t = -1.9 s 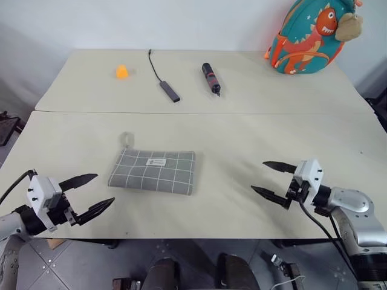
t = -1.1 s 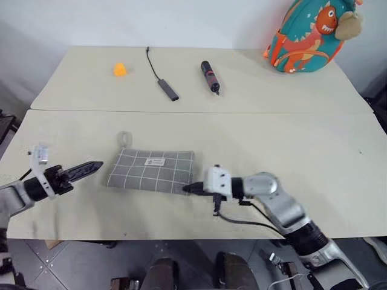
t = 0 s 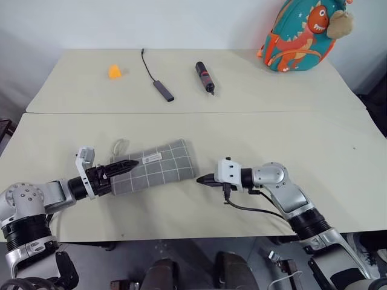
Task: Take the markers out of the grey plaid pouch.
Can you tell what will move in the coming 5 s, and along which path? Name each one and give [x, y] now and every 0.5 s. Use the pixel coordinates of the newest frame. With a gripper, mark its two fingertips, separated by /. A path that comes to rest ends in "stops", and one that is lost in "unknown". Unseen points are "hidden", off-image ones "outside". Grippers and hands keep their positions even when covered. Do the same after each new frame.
grey plaid pouch: [152, 167] [152, 167] [158, 157] [170, 134] [204, 146] [224, 168] [224, 175] [223, 175] [216, 166] [212, 164] [210, 165]
left gripper: [139, 162]/[133, 167] [133, 168]/[129, 171] [138, 164]/[135, 166] [152, 147]/[150, 148] [183, 161]/[180, 159] [197, 183]/[195, 178] [194, 191]/[194, 183] [197, 189]/[194, 183] [194, 179]/[191, 177] [190, 177]/[187, 176] [186, 178]/[183, 177]
right gripper: [196, 179]/[197, 181] [198, 178]/[199, 180] [215, 171]/[215, 174] [253, 153]/[251, 162] [244, 143]/[245, 155] [212, 152]/[217, 163] [194, 166]/[199, 177] [189, 167]/[191, 171] [216, 143]/[217, 145] [242, 133]/[243, 136] [265, 128]/[267, 130]

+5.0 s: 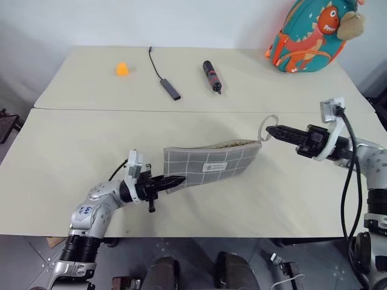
grey plaid pouch: [210, 165] [219, 162] [239, 168] [236, 170] [235, 172] [234, 176] [233, 180] [233, 180] [234, 171] stops
black marker with red cap: hidden hidden hidden hidden hidden hidden hidden hidden [238, 172] [244, 156] [291, 132]
left gripper: [186, 178]/[183, 177] [194, 172]/[191, 172] [210, 179]/[207, 177] [209, 181]/[206, 179] [210, 183]/[206, 181] [211, 185]/[208, 183] [211, 186]/[208, 184] [211, 186]/[208, 183] [210, 184]/[207, 181] [208, 185]/[205, 182] [207, 184]/[204, 182]
right gripper: [265, 128]/[267, 130] [312, 157]/[309, 163] [275, 135]/[275, 137] [241, 159]/[245, 163] [225, 172]/[229, 177] [220, 177]/[224, 182] [215, 180]/[219, 187] [217, 179]/[220, 185] [225, 169]/[228, 175] [237, 150]/[238, 161] [286, 130]/[283, 136]

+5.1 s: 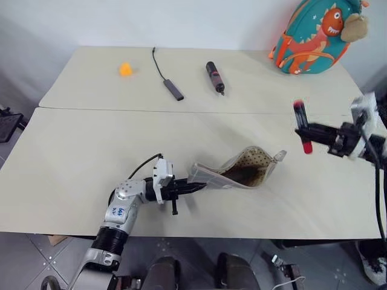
grey plaid pouch: [234, 169] [234, 168] [234, 167] [234, 166] [232, 169] [233, 171] [233, 172] [231, 173] [233, 167] [232, 169] [221, 170]
black marker with red cap: [303, 127] [316, 161] [313, 162] [313, 162] [313, 162] hidden hidden hidden [313, 162] stops
green highlighter: hidden hidden hidden hidden hidden hidden hidden hidden [237, 168] [253, 127] [292, 148]
left gripper: [207, 184]/[204, 182] [209, 184]/[206, 181] [208, 182]/[205, 180] [210, 182]/[207, 180] [212, 182]/[209, 179] [212, 182]/[209, 179] [212, 182]/[209, 179] [210, 182]/[207, 179] [210, 180]/[207, 178] [206, 182]/[203, 181] [196, 184]/[193, 182]
right gripper: [298, 126]/[294, 130] [314, 148]/[310, 154] [308, 119]/[300, 133] [249, 155]/[250, 161] [219, 171]/[224, 177] [216, 171]/[220, 180] [213, 173]/[217, 181] [212, 175]/[216, 181] [230, 161]/[235, 175] [250, 118]/[248, 129] [286, 140]/[281, 144]

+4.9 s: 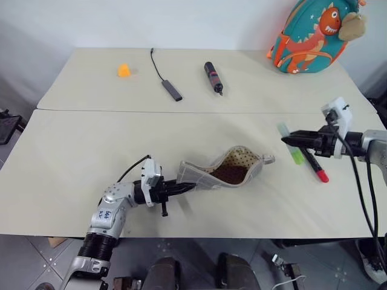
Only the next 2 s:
grey plaid pouch: [222, 170] [219, 169] [117, 138] [83, 160] [77, 167]
green highlighter: [291, 144] [296, 165] [290, 161] stops
left gripper: [197, 184]/[193, 182] [195, 184]/[192, 182] [111, 155]/[109, 158] [80, 173]/[79, 176] [47, 204]/[71, 205]
right gripper: [285, 135]/[281, 140] [286, 159]/[282, 164] [273, 135]/[265, 162] [255, 151]/[252, 184] [264, 150]/[261, 181]

